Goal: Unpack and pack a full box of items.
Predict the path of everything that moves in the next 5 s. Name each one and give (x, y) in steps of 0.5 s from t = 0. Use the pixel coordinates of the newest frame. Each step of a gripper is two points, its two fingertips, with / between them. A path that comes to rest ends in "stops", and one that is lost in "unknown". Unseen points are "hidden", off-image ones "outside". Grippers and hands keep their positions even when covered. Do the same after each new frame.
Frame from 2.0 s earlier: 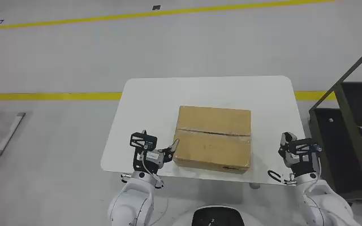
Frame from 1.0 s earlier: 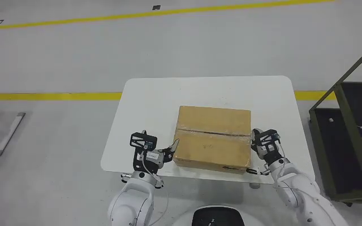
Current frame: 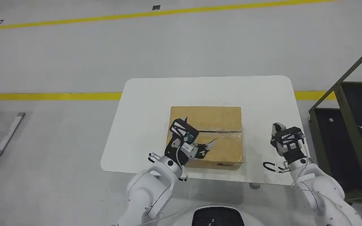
robot's left gripper: (184, 118)/(219, 143) (201, 118)/(233, 148) (214, 114)/(241, 143) (219, 121)/(240, 151) (214, 119)/(233, 146) (221, 119)/(237, 144) (224, 122)/(234, 137) (229, 127)/(229, 128) (224, 117)/(225, 117) (180, 101)/(180, 101) (134, 100)/(135, 101)
robot's right gripper: (272, 124)/(272, 124) (292, 139)/(292, 138) (292, 139)/(292, 139) (295, 140)/(295, 140) (295, 140)/(295, 140) (294, 139)/(294, 139) (294, 139)/(294, 139) (293, 139)/(294, 139) (285, 129)/(285, 129) (246, 131)/(246, 131) (241, 133)/(242, 132)

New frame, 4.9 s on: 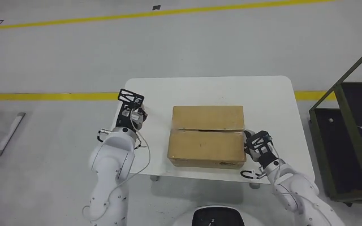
robot's left gripper: (141, 101)/(141, 101) (118, 101)/(128, 104) (96, 110)/(133, 116) (182, 111)/(211, 136) (200, 109)/(217, 138) (196, 106)/(207, 134) (200, 106)/(210, 132) (209, 121)/(209, 121) (212, 125)/(212, 126) (209, 90)/(215, 120) (206, 80)/(209, 109)
robot's right gripper: (242, 132)/(242, 132) (244, 134)/(244, 134) (253, 132)/(254, 132) (277, 134)/(277, 134) (287, 139)/(287, 139) stops

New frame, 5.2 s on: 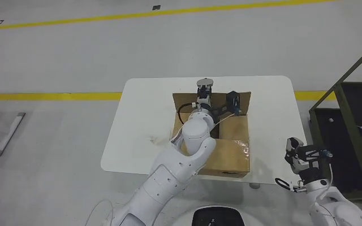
robot's left gripper: (205, 78)/(209, 107) (199, 81)/(209, 111) (188, 86)/(201, 114) (187, 82)/(201, 110) (176, 93)/(202, 118) (165, 109)/(197, 131) stops
robot's right gripper: (286, 138)/(288, 138) (289, 126)/(289, 126) (258, 118)/(258, 118) (241, 109)/(241, 108) (237, 104)/(237, 104) (244, 115)/(244, 115) (252, 126)/(252, 126) (247, 141)/(255, 133) (238, 156)/(247, 142) (243, 162)/(248, 148) (235, 156)/(241, 144)

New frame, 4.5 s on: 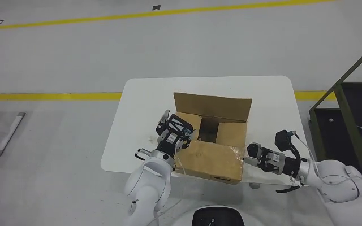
cardboard box: (210, 141) (209, 142) (208, 143) (209, 140) (210, 133) (211, 134) (212, 137) (213, 140) (215, 141) stops
robot's left gripper: (164, 111)/(197, 132) (164, 111)/(197, 132) (164, 111)/(197, 132) (164, 111)/(197, 132) (164, 111)/(197, 132) (166, 106)/(199, 129) (169, 105)/(201, 129) (167, 104)/(200, 127) (166, 104)/(199, 127) stops
robot's right gripper: (243, 162)/(248, 148) (235, 156)/(241, 144) (228, 162)/(231, 153) (226, 163)/(228, 159) (240, 137)/(240, 136) (246, 140)/(246, 140) (244, 173)/(248, 141) (244, 169)/(244, 163) (248, 175)/(250, 153) (253, 198)/(251, 157) (252, 190)/(251, 169)

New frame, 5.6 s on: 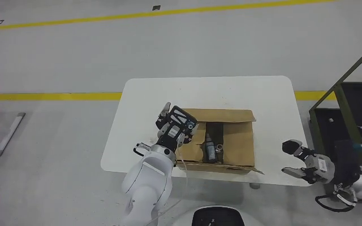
robot's left gripper: (164, 104)/(199, 127) (163, 104)/(198, 127) (164, 104)/(198, 127) (164, 104)/(199, 127) (160, 104)/(196, 126) (160, 105)/(195, 126) (161, 104)/(196, 126) (170, 108)/(203, 131) (197, 119)/(218, 146) (186, 120)/(205, 145) (194, 126)/(196, 129)
robot's right gripper: (283, 174)/(284, 142) (241, 161)/(242, 160) (238, 162)/(238, 162) (237, 125)/(237, 125) (234, 97)/(234, 97) (234, 99)/(234, 99) (244, 87)/(245, 87) (276, 124)/(276, 123) (279, 130)/(279, 130) (271, 131)/(271, 131) (265, 130)/(265, 130)

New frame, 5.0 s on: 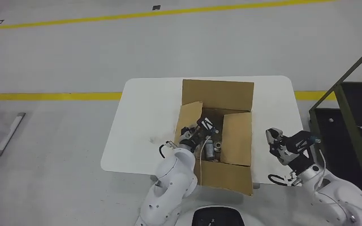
cardboard box: (214, 138) (220, 138) (219, 137) (218, 137) (219, 137) (219, 137) (219, 137) (219, 137) (221, 137) (224, 138) (227, 138)
robot's left gripper: (194, 126)/(196, 129) (181, 117)/(192, 127) (151, 108)/(180, 127) (144, 113)/(170, 132) (142, 105)/(175, 122) (198, 108)/(235, 136) (220, 118)/(252, 150) (220, 120)/(252, 140) (220, 134)/(249, 147) (232, 143)/(259, 148) (244, 138)/(271, 143)
robot's right gripper: (265, 130)/(265, 130) (248, 132)/(249, 132) (246, 133)/(246, 133) (247, 133)/(247, 132) (284, 117)/(284, 117) (288, 131)/(289, 131) (284, 136)/(284, 136) (280, 137)/(280, 137) (270, 140)/(270, 140) (263, 141)/(263, 141) (271, 136)/(272, 136)

